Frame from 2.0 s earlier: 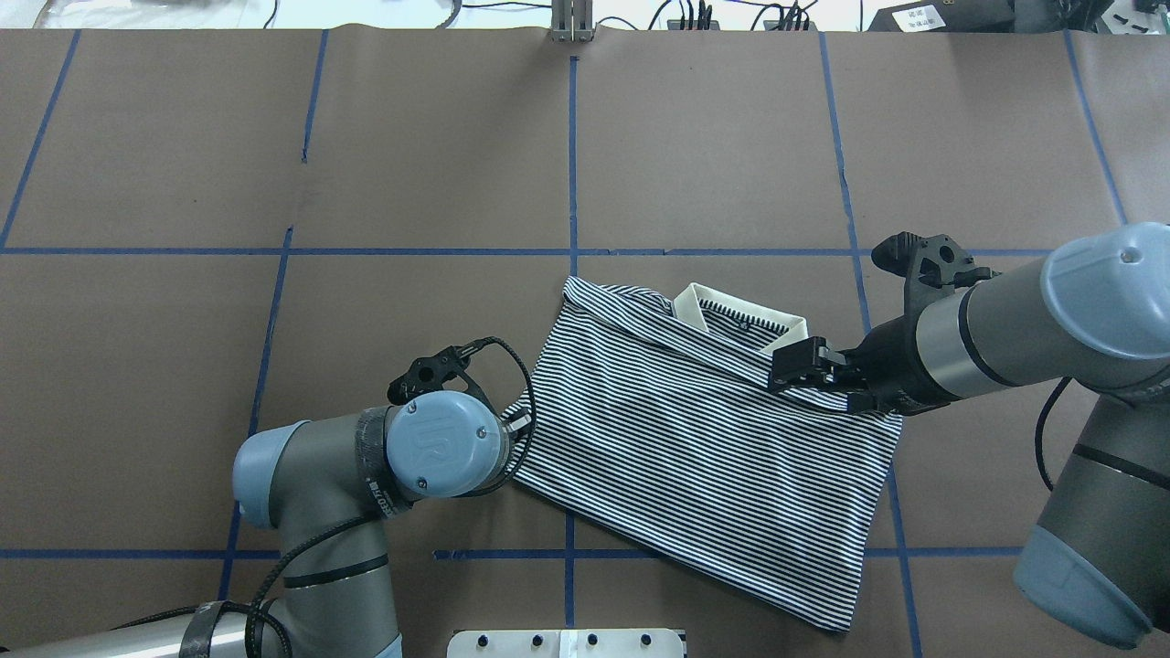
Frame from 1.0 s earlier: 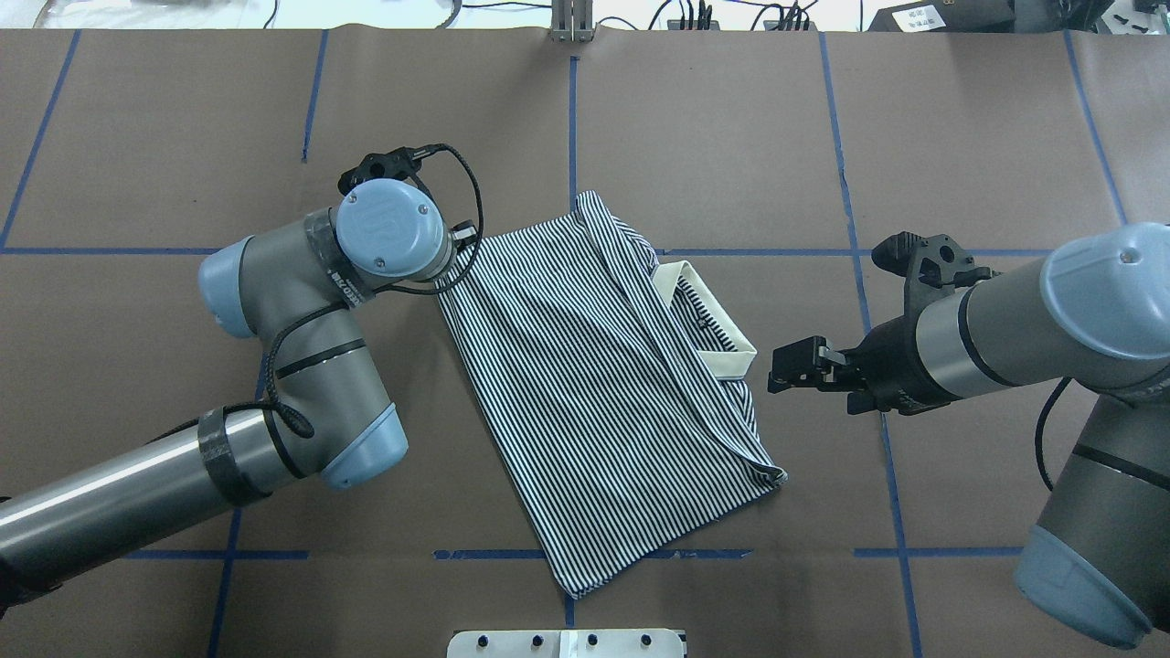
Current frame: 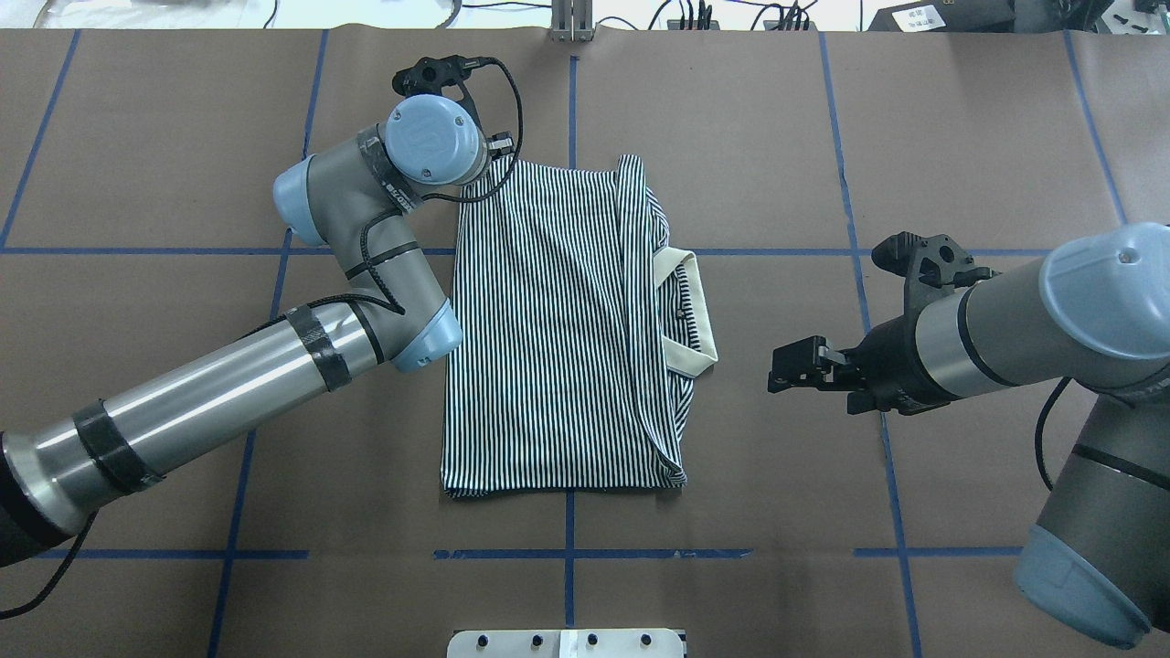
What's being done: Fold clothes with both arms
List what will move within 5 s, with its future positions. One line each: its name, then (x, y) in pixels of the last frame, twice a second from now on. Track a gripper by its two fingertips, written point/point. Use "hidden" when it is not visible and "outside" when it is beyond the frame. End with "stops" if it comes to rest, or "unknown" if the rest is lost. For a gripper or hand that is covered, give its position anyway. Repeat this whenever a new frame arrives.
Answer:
robot's left gripper: (477, 155)/(478, 155) (459, 140)/(493, 135) (423, 163)/(487, 153) (372, 197)/(443, 187) (363, 212)/(434, 202) (364, 216)/(435, 207) stops
robot's right gripper: (771, 385)/(844, 404) (768, 381)/(840, 400) (726, 355)/(799, 369) (641, 374)/(716, 374) (624, 432)/(694, 418) (630, 440)/(699, 424) (637, 446)/(705, 431) (645, 445)/(712, 430) (676, 442)/(744, 427) (702, 439)/(771, 420) (627, 389)/(694, 371)

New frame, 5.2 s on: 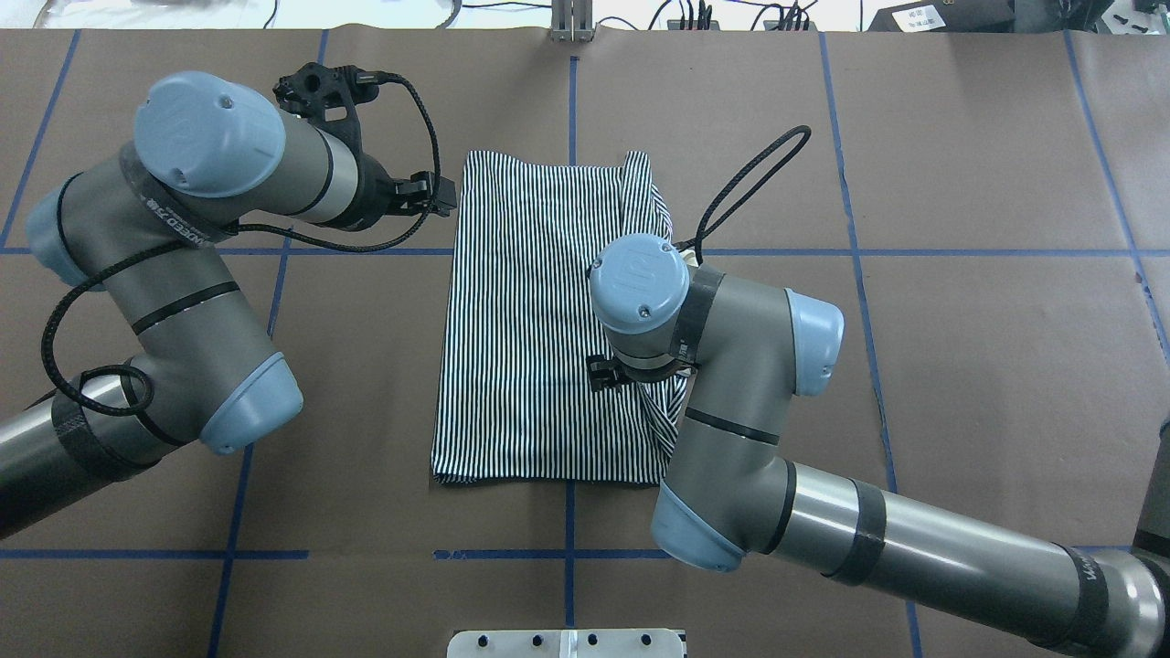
robot's right gripper: (619, 383)/(685, 366) (628, 385)/(693, 368) (638, 390)/(702, 373) (644, 390)/(708, 373) (677, 375)/(742, 357) (733, 362)/(801, 342) (658, 372)/(724, 349) (646, 398)/(710, 374) (655, 395)/(717, 371) (664, 387)/(727, 363) (724, 348)/(788, 324)

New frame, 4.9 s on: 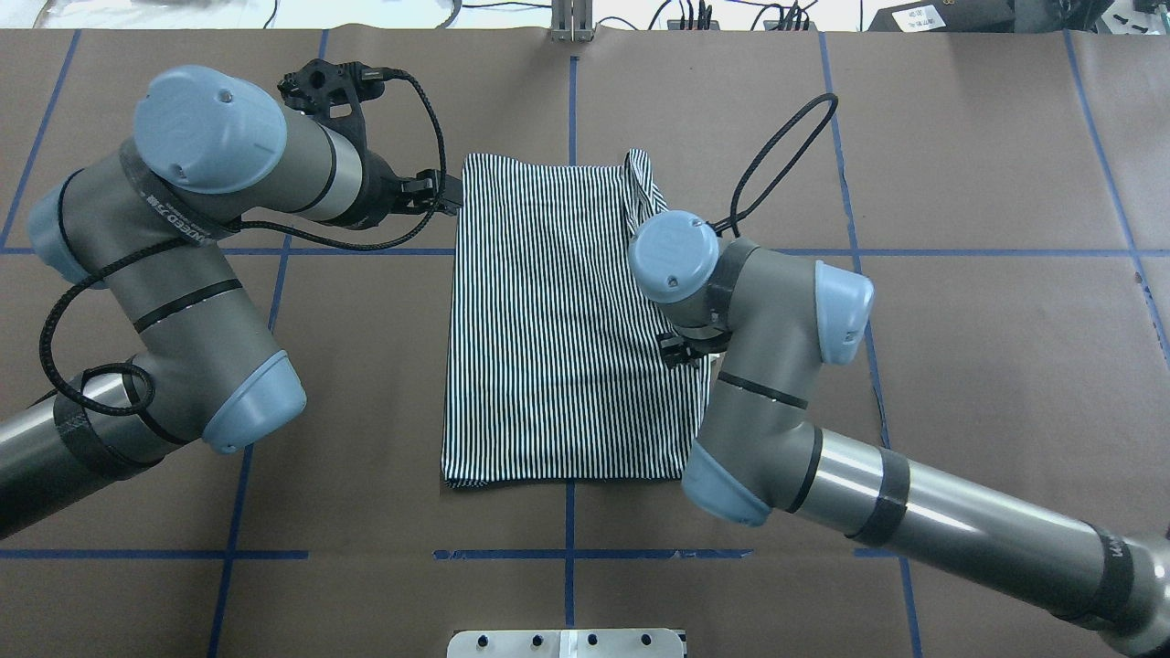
robot's left gripper: (380, 216)/(451, 207) (381, 216)/(452, 207) (375, 214)/(447, 205) (371, 212)/(442, 202) (371, 216)/(443, 205) (372, 215)/(444, 204) (375, 212)/(447, 202) (382, 251)/(452, 230) (404, 380)/(469, 345) (426, 465)/(487, 425) (430, 481)/(488, 442)
robot's right gripper: (699, 362)/(762, 339) (774, 305)/(839, 278) (665, 240)/(726, 214) (612, 238)/(670, 212) (625, 251)/(682, 224) (659, 238)/(715, 210) (752, 182)/(808, 152) (724, 165)/(786, 141) (713, 193)/(781, 180) (710, 213)/(781, 206) (710, 216)/(781, 210)

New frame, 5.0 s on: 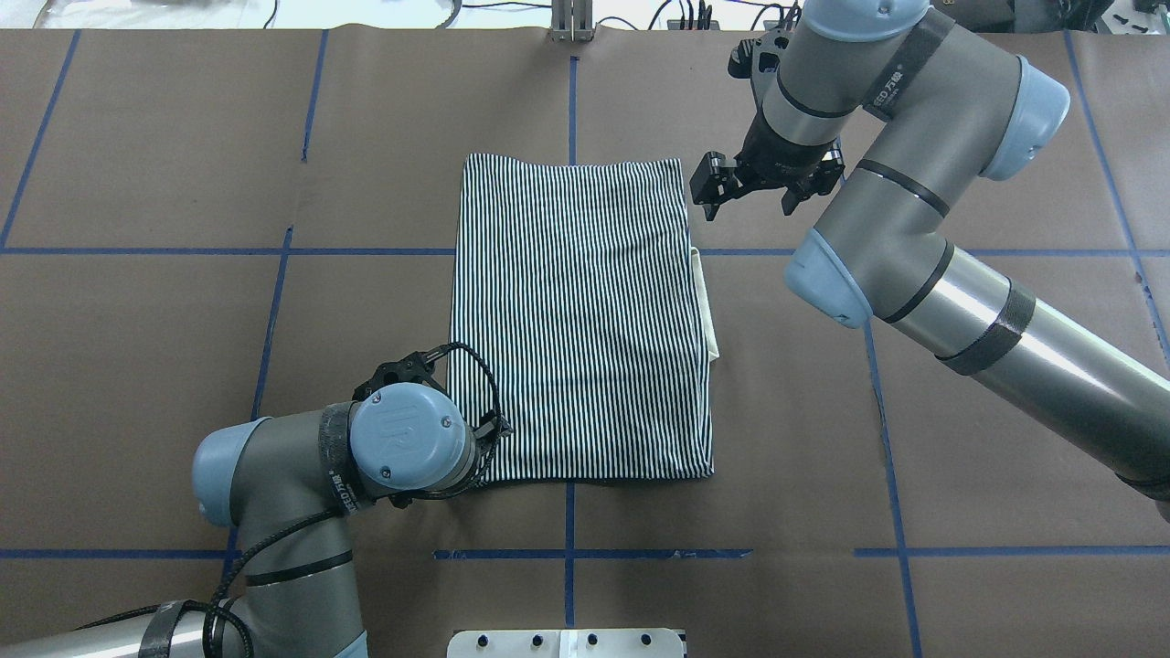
robot's left gripper: (430, 481)/(488, 442) (432, 481)/(484, 446) (448, 476)/(474, 459) (459, 477)/(462, 475) (459, 477)/(461, 476) (459, 470)/(461, 469) stops
robot's right gripper: (710, 216)/(781, 210) (711, 216)/(782, 211) (713, 217)/(783, 212) (715, 218)/(785, 213) (685, 255)/(756, 260) (627, 340)/(691, 376) (609, 400)/(660, 450) (619, 435)/(670, 485) (620, 432)/(670, 481) stops

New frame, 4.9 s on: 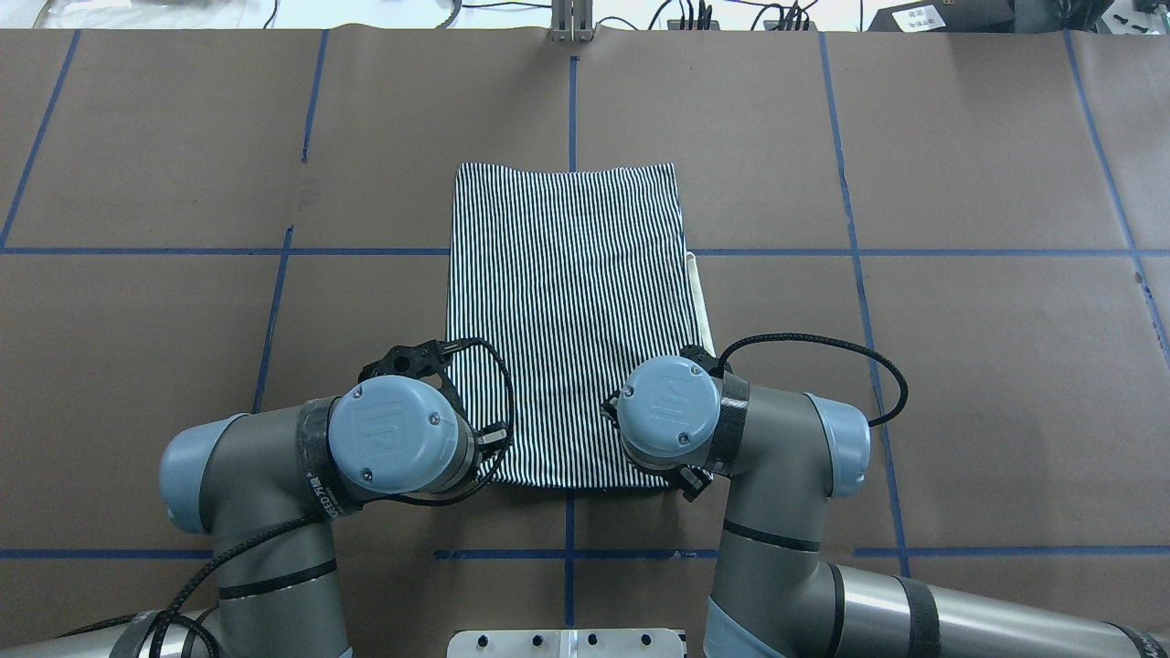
striped shirt with white collar: (576, 331) (576, 332) (578, 337) (577, 351) (574, 381) (572, 395) (572, 384) (572, 369) (574, 336) (576, 307) (576, 307)
robot's left gripper: (463, 462)/(465, 461) (462, 462)/(465, 461) (463, 462)/(465, 461) (466, 466)/(468, 465) (476, 525)/(479, 524) (470, 550)/(473, 549) (472, 496)/(475, 494) (474, 463)/(477, 461) (459, 309)/(461, 308) (402, 217)/(438, 198) (383, 222)/(446, 192)
robot's right gripper: (627, 431)/(675, 479) (633, 442)/(663, 471) (644, 454)/(647, 457) (637, 458)/(640, 461) (630, 497)/(633, 500) (639, 507)/(643, 509) (642, 481)/(645, 484) (645, 461)/(649, 463) (636, 324)/(639, 326) (635, 181)/(666, 198) (632, 150)/(690, 177)

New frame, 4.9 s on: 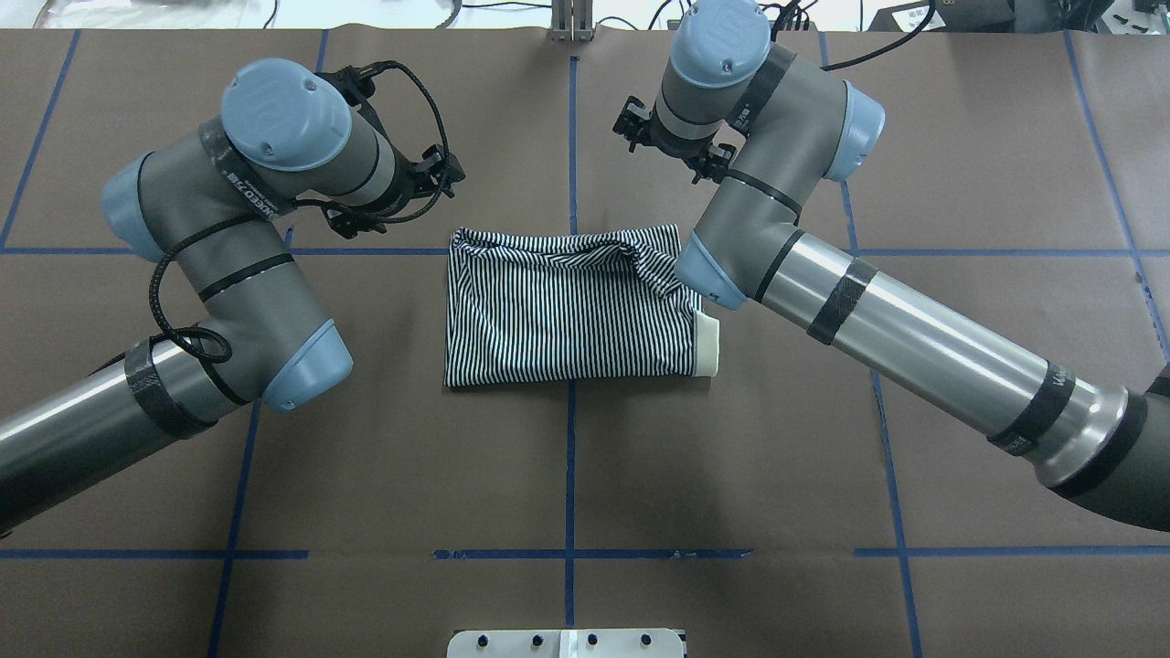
robot's left gripper: (384, 222)/(447, 191) (343, 197)/(410, 172) (262, 164)/(333, 144) (245, 160)/(317, 140) (245, 160)/(317, 141) (247, 162)/(319, 142) (265, 174)/(336, 153) (395, 248)/(456, 218) (477, 258)/(532, 224) (507, 258)/(559, 225) (479, 214)/(531, 185)
robot's right gripper: (636, 149)/(692, 177) (611, 183)/(678, 201) (571, 260)/(638, 265) (574, 265)/(636, 260) (604, 239)/(665, 229) (642, 177)/(702, 160) (649, 143)/(711, 126) (703, 92)/(768, 85) (785, 70)/(849, 66) (808, 69)/(873, 64) (812, 73)/(877, 68)

